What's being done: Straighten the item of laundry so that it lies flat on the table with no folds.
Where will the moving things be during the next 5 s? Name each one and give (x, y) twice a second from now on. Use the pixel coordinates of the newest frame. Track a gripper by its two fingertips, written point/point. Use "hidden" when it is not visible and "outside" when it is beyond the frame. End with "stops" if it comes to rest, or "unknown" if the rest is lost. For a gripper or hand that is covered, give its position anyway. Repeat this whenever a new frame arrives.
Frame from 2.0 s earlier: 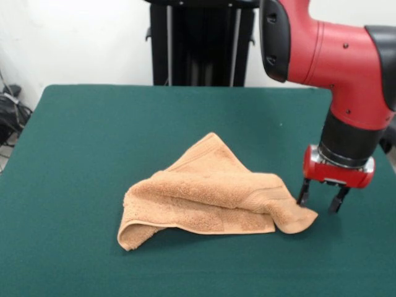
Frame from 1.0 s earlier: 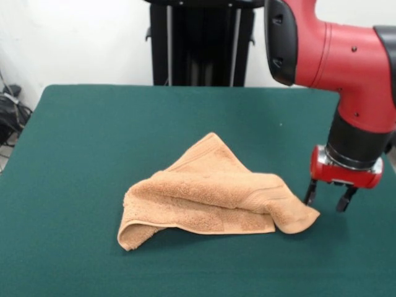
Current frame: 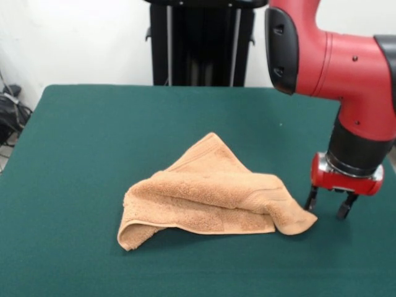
gripper: (337, 218)/(314, 214) (346, 209)/(321, 205) (348, 208)/(323, 204) (343, 209)/(317, 205) (337, 210)/(311, 206) (332, 211)/(308, 207) (323, 213)/(300, 209) (323, 213)/(300, 209) (326, 211)/(302, 207) (331, 206)/(307, 202) (331, 220)/(307, 216)

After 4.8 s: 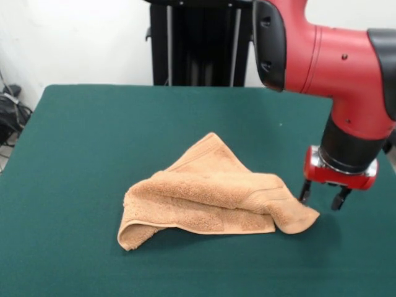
gripper: (332, 210)/(307, 206) (332, 222)/(308, 218) (332, 222)/(308, 218) (332, 222)/(308, 218) (330, 223)/(306, 219) (319, 225)/(294, 221) (307, 226)/(282, 221) (296, 233)/(296, 233) (296, 238)/(296, 238) (295, 236)/(295, 236) (297, 231)/(297, 231)

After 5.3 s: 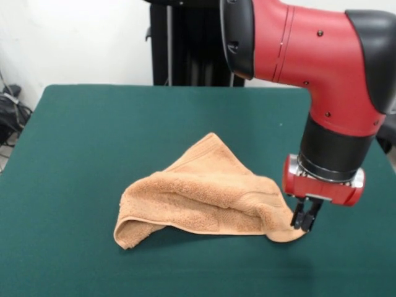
gripper: (302, 230)/(302, 230) (308, 230)/(308, 230) (309, 230)/(309, 230) (310, 229)/(310, 229) (309, 229)/(309, 229) (306, 229)/(306, 229) (309, 227)/(309, 227) (312, 226)/(312, 226) (312, 226)/(312, 226) (310, 231)/(302, 229) (314, 239)/(284, 233)

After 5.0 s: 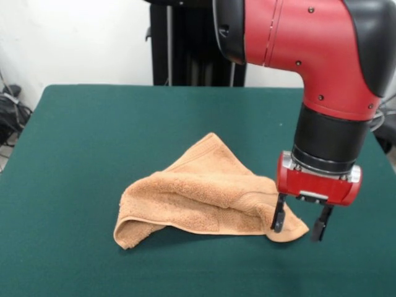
orange towel: (207, 197) (207, 197) (207, 197) (207, 197) (207, 197) (207, 197) (207, 197) (205, 196) (193, 192) stops
gripper: (313, 240)/(284, 233) (310, 239)/(281, 233) (312, 242)/(283, 235) (322, 245)/(294, 239) (320, 239)/(293, 234) (320, 239)/(293, 234) (321, 238)/(295, 233) (309, 227)/(283, 222) (286, 217)/(261, 212) (284, 215)/(259, 210) (283, 211)/(257, 206)

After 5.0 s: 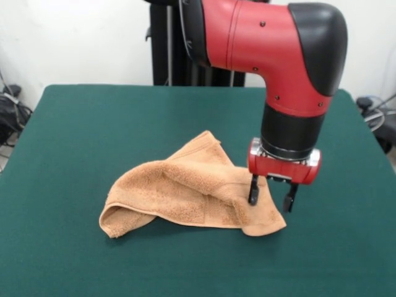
orange towel: (191, 191) (192, 192) (192, 192) (192, 192) (192, 192) (191, 192) (179, 188) (160, 182) (152, 180) stops
gripper: (284, 212)/(258, 207) (277, 210)/(251, 204) (301, 210)/(274, 206) (317, 211)/(290, 207) (309, 215)/(282, 211) (297, 218)/(272, 214) (273, 213)/(249, 209) (227, 202)/(204, 196) (216, 199)/(192, 194) (233, 201)/(209, 197) (264, 200)/(240, 197)

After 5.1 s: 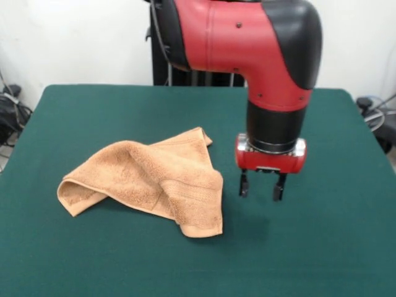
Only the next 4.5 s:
gripper: (276, 200)/(251, 198) (291, 197)/(266, 195) (287, 202)/(261, 200) (280, 207)/(254, 205) (283, 207)/(258, 205) (285, 200)/(259, 198) (283, 200)/(258, 198) (279, 212)/(255, 210) (277, 230)/(252, 228) (268, 238)/(242, 235)

